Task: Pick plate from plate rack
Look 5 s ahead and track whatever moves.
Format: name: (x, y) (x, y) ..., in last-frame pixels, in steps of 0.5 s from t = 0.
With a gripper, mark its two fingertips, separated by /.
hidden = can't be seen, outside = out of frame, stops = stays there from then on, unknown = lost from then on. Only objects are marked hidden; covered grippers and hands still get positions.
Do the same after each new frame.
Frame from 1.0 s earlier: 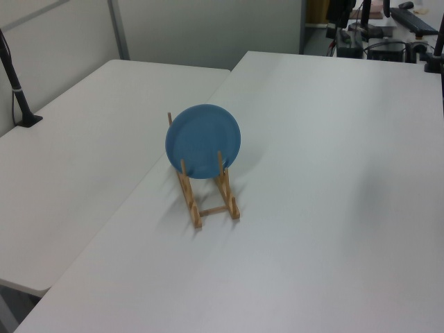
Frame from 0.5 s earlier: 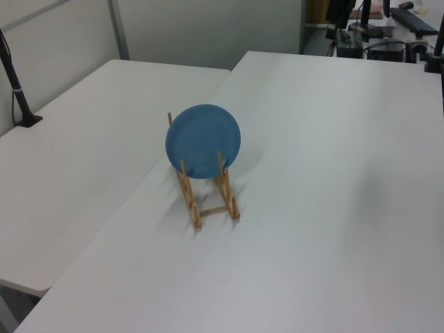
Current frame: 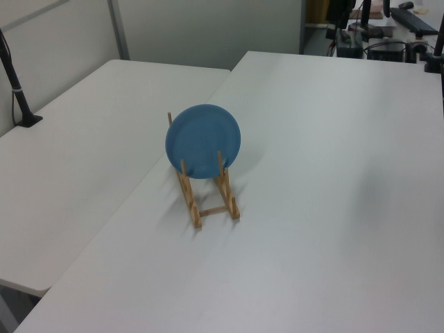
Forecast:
blue plate: (203, 142) (203, 142) (203, 142) (203, 142) (203, 142) (203, 142) (202, 141) (188, 125) (195, 93) (243, 95) (316, 96)
gripper: (341, 28)/(330, 38) (340, 28)/(330, 38) (328, 34)/(327, 47) (280, 49)/(273, 67) (244, 68)/(232, 84) (226, 96)/(210, 114) (215, 107)/(210, 113) (213, 106)/(211, 107) (217, 68)/(215, 69) (268, 70)/(267, 71) (324, 71)/(323, 71)

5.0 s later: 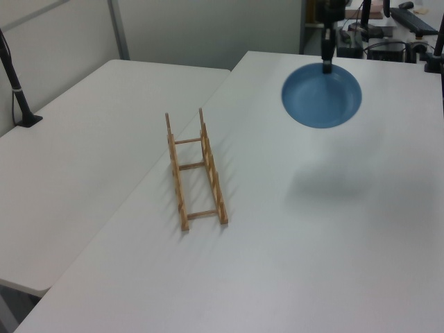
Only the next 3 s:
blue plate: (321, 96) (328, 121) (323, 142) (324, 145) stops
gripper: (326, 72)/(325, 73) (330, 103)/(330, 103) (329, 123)/(328, 124) (332, 121)/(330, 124) (328, 81)/(321, 88) (341, 48)/(324, 52) (346, 24)/(329, 31)

